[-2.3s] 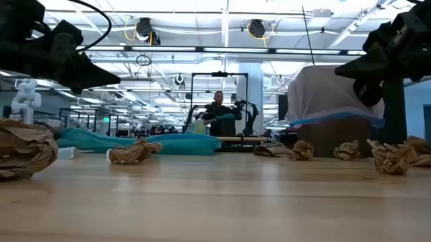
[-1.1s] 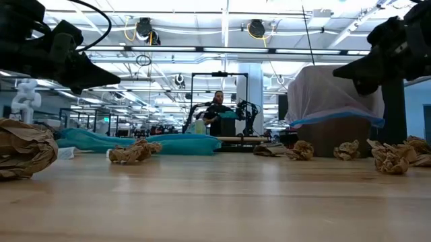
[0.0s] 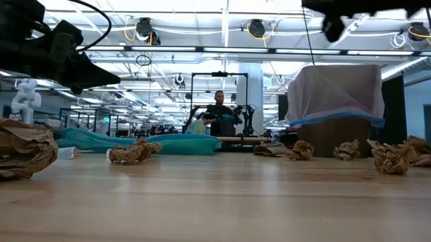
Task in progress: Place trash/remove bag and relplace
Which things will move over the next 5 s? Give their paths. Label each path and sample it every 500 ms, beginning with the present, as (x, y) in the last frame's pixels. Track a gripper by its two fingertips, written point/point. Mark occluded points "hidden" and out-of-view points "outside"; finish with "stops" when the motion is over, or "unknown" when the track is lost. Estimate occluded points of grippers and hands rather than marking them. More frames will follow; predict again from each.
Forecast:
flattened brown paper scrap: (271, 149) (271, 149) (271, 149) (271, 150) (272, 148) (260, 78) (296, 58) (333, 55) hidden hidden hidden
robot's left gripper: (120, 83)/(120, 83) (120, 83)/(120, 83) (120, 83)/(120, 83) (120, 83)/(120, 83) (120, 82)/(120, 82) (122, 73)/(122, 73) (121, 37)/(121, 37) (123, 15)/(123, 15) (154, 30)/(154, 30) (151, 32)/(151, 32) (151, 35)/(151, 35)
robot's right gripper: (294, 15)/(294, 15) (249, 76)/(250, 77) (253, 130)/(264, 128) (258, 156)/(272, 151) (262, 154)/(263, 154) (250, 77)/(250, 77) (299, 38)/(299, 38) (326, 58)/(329, 58) (310, 33)/(318, 38) (311, 46)/(307, 55) (300, 127)/(299, 126)

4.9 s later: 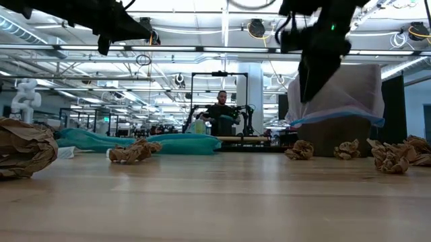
crumpled brown paper ball: (300, 151) (300, 151) (305, 153) (258, 67) (288, 28) hidden hidden hidden hidden hidden hidden
brown and white wrapper: (129, 152) (129, 152) (129, 152) (129, 152) (129, 152) (129, 152) (129, 152) (131, 152) (140, 151) (150, 151) (151, 150)
robot's left gripper: (151, 35)/(151, 35) (151, 35)/(151, 35) (151, 35)/(151, 35) (151, 35)/(151, 35) (151, 34)/(151, 34) (150, 49)/(150, 49) (148, 90)/(149, 88) (146, 133)/(150, 130) (146, 158)/(149, 157) (172, 130)/(172, 130) (167, 132)/(170, 130)
robot's right gripper: (302, 112)/(301, 112) (294, 153)/(296, 150) (298, 164)/(298, 164) (242, 60)/(242, 60) (292, 32)/(292, 32) (316, 58)/(317, 58) (308, 51)/(316, 51) outside outside/(304, 1) (301, 21)/(301, 21) (301, 30)/(302, 30)

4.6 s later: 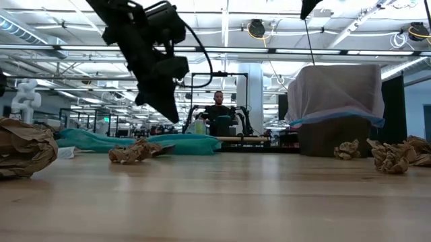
brown and white wrapper: (152, 151) (150, 150) (148, 148) (160, 142) (170, 100) (166, 62) (164, 52) (171, 45) (202, 17) (244, 10) (290, 22)
trash bin with plastic liner: (335, 110) (335, 110) (335, 110) (335, 110) (335, 110) (335, 110) (328, 106) (311, 101) (307, 99) stops
crumpled brown paper ball: (348, 150) (348, 150) (348, 150) (348, 150) (348, 150) (348, 150) (349, 150) (356, 150) stops
robot's left gripper: (175, 121)/(175, 121) (165, 138)/(170, 137) (159, 159)/(164, 160) (174, 136)/(174, 136) (181, 86)/(181, 86) (172, 43)/(172, 43) (168, 37)/(168, 37) (171, 34)/(171, 34) outside outside (286, 1)/(286, 1)
robot's right gripper: (301, 26)/(301, 26) (301, 30)/(302, 30) (301, 29)/(302, 30) (301, 29)/(302, 30) (297, 30)/(298, 30) (310, 72)/(310, 72) (302, 80)/(303, 80) (267, 57)/(267, 57) (271, 22)/(271, 22) outside outside

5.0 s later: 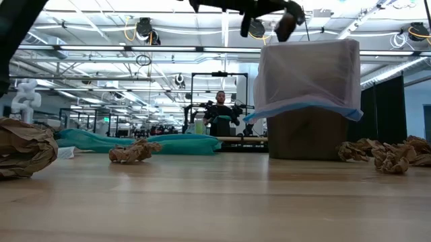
crumpled brown paper ball: (358, 150) (358, 150) (358, 150) (358, 150) (358, 150) (358, 150) (357, 150) (351, 149) (292, 47) (290, 13) (296, 44)
robot's left gripper: (286, 1)/(286, 1) (281, 7)/outside outside (201, 2)/(201, 2) (184, 5)/(184, 5) (170, 3)/(170, 3) (167, 7)/(167, 7) (165, 5)/(165, 5) outside (161, 2)/(161, 2) (147, 10)/(147, 10)
robot's right gripper: outside outside outside (423, 3)/(423, 3) (386, 88)/(386, 88) (371, 126)/(380, 129) (350, 139)/(362, 144) (342, 153)/(342, 153) (293, 47)/(293, 47) (292, 15)/(292, 15) (295, 50)/(295, 50)

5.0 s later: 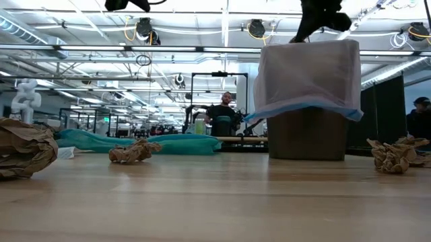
large crumpled brown paper: (416, 152) (416, 152) (416, 152) (416, 152) (416, 152) (416, 152) (418, 151) (410, 127) (384, 28) hidden (309, 32)
robot's left gripper: (147, 10)/(147, 10) (148, 11)/(148, 11) (147, 14)/(147, 14) (158, 7)/(158, 7) (157, 11)/(157, 11) (159, 14)/(159, 14) (159, 14)/(159, 14) (159, 14)/(159, 14) (172, 9)/(172, 9) (174, 7)/(174, 7) (178, 5)/(178, 5)
robot's right gripper: (295, 50)/(295, 50) (295, 25)/(302, 34) outside/(348, 1) (411, 24)/(411, 24) (423, 120)/outside (395, 149)/(420, 150) (390, 174)/(416, 176) (395, 178)/(397, 178) (346, 14)/(346, 14) (293, 3)/(293, 3) (305, 51)/(305, 51)

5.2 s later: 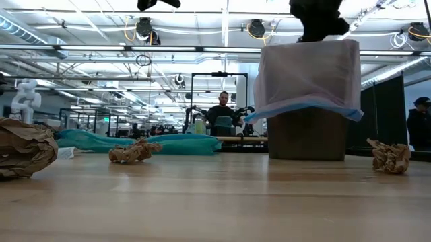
crumpled brown paper ball: (391, 158) (391, 158) (391, 158) (391, 158) (391, 158) (391, 158) (384, 139) (332, 47) (299, 13) (297, 32) hidden
robot's left gripper: (177, 6)/(177, 6) (176, 7)/(176, 7) (168, 13)/(168, 13) (164, 15)/(164, 15) (155, 19)/(155, 19) (150, 20)/(150, 20) (148, 21)/(148, 21) (148, 20)/(148, 20) (149, 19)/(149, 19) (148, 15)/(148, 15) (150, 16)/(151, 13)
robot's right gripper: (302, 61)/(305, 63) (299, 57)/(308, 64) outside/(360, 11) (393, 27)/(376, 41) (360, 82)/(345, 88) (381, 187)/(363, 173) (364, 188)/(363, 187) (320, 73)/(320, 73) (269, 14)/(269, 14) (285, 47)/(285, 47) (271, 52)/(277, 55)

